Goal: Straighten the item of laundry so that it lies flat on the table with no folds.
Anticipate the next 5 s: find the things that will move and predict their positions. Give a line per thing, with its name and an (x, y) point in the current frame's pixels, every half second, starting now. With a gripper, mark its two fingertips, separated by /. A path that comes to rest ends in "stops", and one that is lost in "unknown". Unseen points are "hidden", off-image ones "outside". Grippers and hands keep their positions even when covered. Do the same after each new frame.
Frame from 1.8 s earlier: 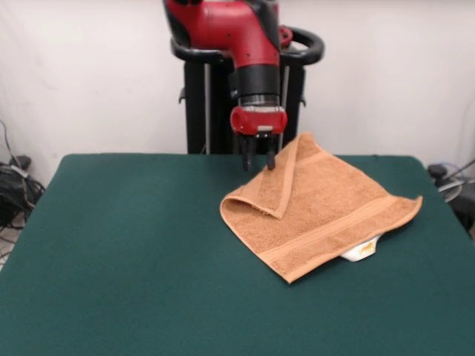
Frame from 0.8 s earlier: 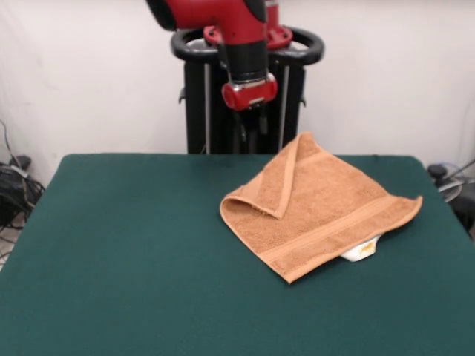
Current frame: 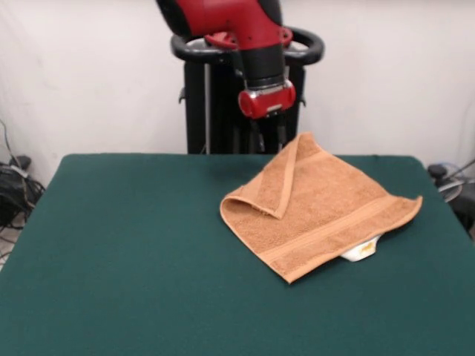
gripper: (283, 139)/(268, 145) (285, 146)/(270, 152) (291, 156)/(276, 162) (298, 170)/(283, 175) (300, 177)/(285, 182) (288, 176)/(272, 180) (282, 187)/(266, 191) (277, 194)/(260, 198) (278, 194)/(261, 198) (279, 194)/(262, 198) (286, 195)/(268, 198)

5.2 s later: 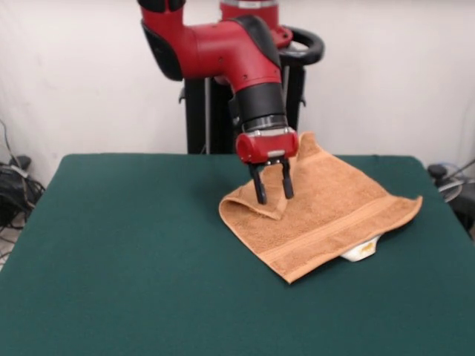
gripper: (288, 195)/(271, 199) (300, 198)/(283, 202) (300, 197)/(284, 202) (293, 198)/(278, 203) (289, 198)/(274, 202) (287, 200)/(272, 204) (287, 200)/(272, 204) (281, 202)/(280, 202) (280, 202)/(280, 202) (280, 202)/(280, 202) (282, 202)/(267, 205)

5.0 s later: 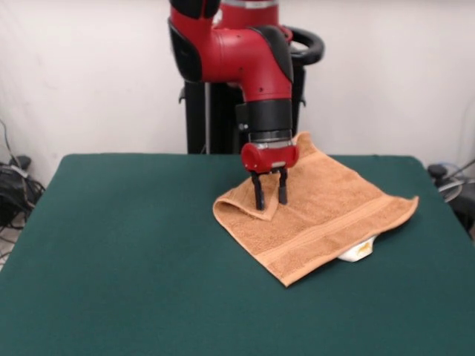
orange towel: (309, 208) (309, 208) (308, 208) (302, 207) (291, 204) (289, 204) (288, 203) (287, 203) (285, 201) stops
white bottle with gold logo: (346, 235) (346, 235) (345, 235) (338, 234) (327, 232) (325, 231) stops
gripper: (281, 202)/(271, 204) (282, 202)/(267, 205) (281, 202)/(266, 205) (280, 201)/(266, 205) (269, 199)/(254, 203) (264, 197)/(250, 201) (264, 197)/(249, 201) (261, 192)/(247, 195) (241, 170)/(229, 174) (228, 169)/(215, 173) (226, 169)/(214, 172)

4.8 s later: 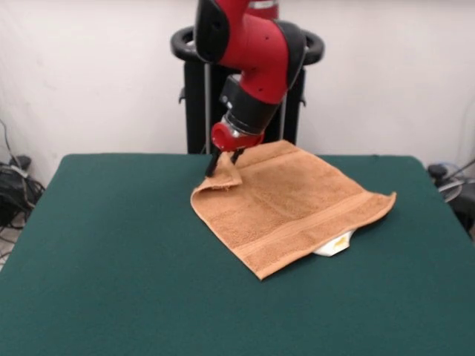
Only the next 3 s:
orange towel: (283, 201) (281, 202) (278, 202) (276, 202) stops
gripper: (226, 169)/(213, 172) (209, 160)/(197, 163) (193, 157)/(180, 159) (189, 157)/(176, 158) (179, 149)/(165, 149) (168, 139)/(153, 138) (162, 132)/(144, 132)

